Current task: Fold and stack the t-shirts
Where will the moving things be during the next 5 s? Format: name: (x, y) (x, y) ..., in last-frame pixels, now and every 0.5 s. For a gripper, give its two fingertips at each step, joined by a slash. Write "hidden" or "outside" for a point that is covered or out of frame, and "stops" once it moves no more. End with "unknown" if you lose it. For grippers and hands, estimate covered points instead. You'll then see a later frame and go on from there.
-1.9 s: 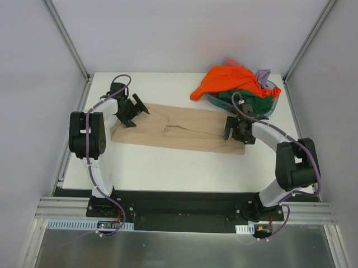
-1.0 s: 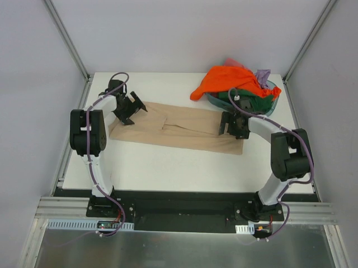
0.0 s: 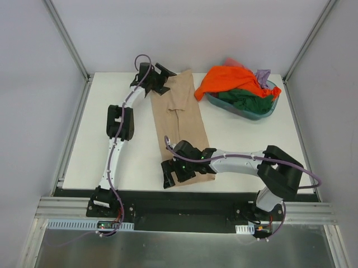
tan t-shirt: (181, 129) (181, 128) (181, 128) (181, 128) (181, 128) (181, 128) (181, 128) (180, 130) (177, 137) (175, 134) (174, 121)
robot's left gripper: (169, 88)/(175, 74) (169, 85)/(176, 73) (162, 96)/(176, 87) (154, 176)/(171, 172) (161, 182)/(171, 181) (163, 184)/(163, 184) (163, 184)/(163, 184) (161, 186)/(162, 186) (160, 198)/(160, 198) (163, 180)/(164, 180) (159, 148)/(159, 147)
robot's right gripper: (165, 186)/(179, 180) (171, 169)/(187, 163) (200, 162)/(218, 160) (209, 162)/(228, 162) (209, 166)/(228, 166) (209, 170)/(227, 171) (207, 176)/(216, 176) (216, 178)/(216, 178) (210, 187)/(210, 187) (205, 173)/(205, 173) (198, 138)/(198, 138)

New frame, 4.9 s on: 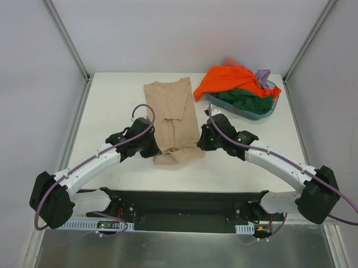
robot's left gripper: (161, 153)/(161, 153) (154, 134)/(155, 134) (154, 130)/(154, 129) (150, 131)/(156, 128) (145, 134)/(162, 126) (155, 129)/(170, 121) (151, 118)/(166, 110) (142, 142)/(159, 134) (149, 157)/(156, 153) (155, 156)/(155, 156) (155, 156)/(156, 156)
robot's right gripper: (199, 145)/(199, 145) (196, 124)/(196, 124) (195, 120)/(195, 120) (192, 120)/(198, 120) (189, 125)/(204, 126) (179, 141)/(193, 140) (182, 144)/(196, 143) (203, 139)/(219, 141) (203, 146)/(218, 150) (201, 150)/(216, 154) (199, 148)/(204, 149)

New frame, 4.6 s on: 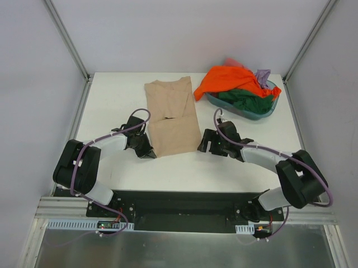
tan t-shirt: (173, 117) (173, 117) (173, 116) (174, 117) (180, 130) (181, 147) (180, 149) (181, 147) (182, 142) (183, 139) (183, 139)
robot's left gripper: (155, 156)/(156, 156) (155, 156)/(156, 156) (155, 155)/(156, 155) (154, 155)/(154, 155) (152, 155)/(152, 155) (146, 150)/(146, 150) (146, 140)/(146, 140) (152, 125)/(152, 125) (160, 114)/(160, 114) (162, 113)/(166, 111) (153, 116)/(170, 110)
robot's right gripper: (198, 149)/(212, 151) (199, 149)/(203, 150) (199, 146)/(202, 147) (200, 148)/(200, 148) (200, 159)/(200, 159) (197, 177)/(197, 177) (201, 165)/(201, 165) (208, 146)/(208, 146) (212, 133)/(212, 133) (211, 126)/(214, 127) (203, 123)/(217, 127)

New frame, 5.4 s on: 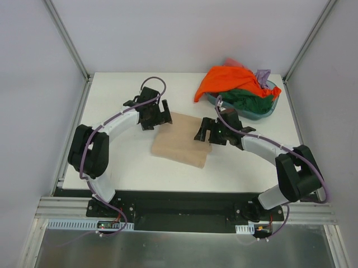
tan t-shirt: (183, 139) (182, 141) (181, 144) (182, 149) (183, 152) (182, 150) (162, 133) (139, 108) (129, 98) stops
robot's left gripper: (154, 127)/(172, 122) (151, 138)/(169, 133) (150, 152)/(167, 145) (153, 169)/(170, 162) (145, 159)/(162, 152) (157, 152)/(160, 151) (139, 134)/(140, 133) (117, 106)/(118, 106) (107, 98)/(108, 98) (96, 97)/(111, 94) (100, 86)/(117, 81)
robot's right gripper: (195, 138)/(209, 141) (192, 144)/(206, 147) (191, 144)/(197, 146) (205, 147)/(211, 148) (206, 152)/(212, 153) (205, 152)/(214, 153) (211, 134)/(227, 134) (220, 137)/(237, 137) (224, 138)/(241, 140) (224, 140)/(241, 142) (222, 140)/(239, 142)

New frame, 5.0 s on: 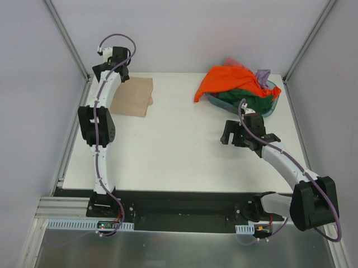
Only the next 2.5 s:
tan t-shirt: (130, 97) (127, 96) (125, 95) (120, 93) stops
robot's left gripper: (100, 85)/(117, 80) (134, 100)/(151, 93) (148, 102)/(163, 97) (140, 98)/(154, 92) (137, 96)/(152, 91) (140, 93)/(159, 91)
robot's right gripper: (222, 139)/(239, 141) (222, 138)/(239, 140) (222, 141)/(238, 143) (221, 142)/(238, 144) (221, 142)/(238, 144) (228, 140)/(246, 143)

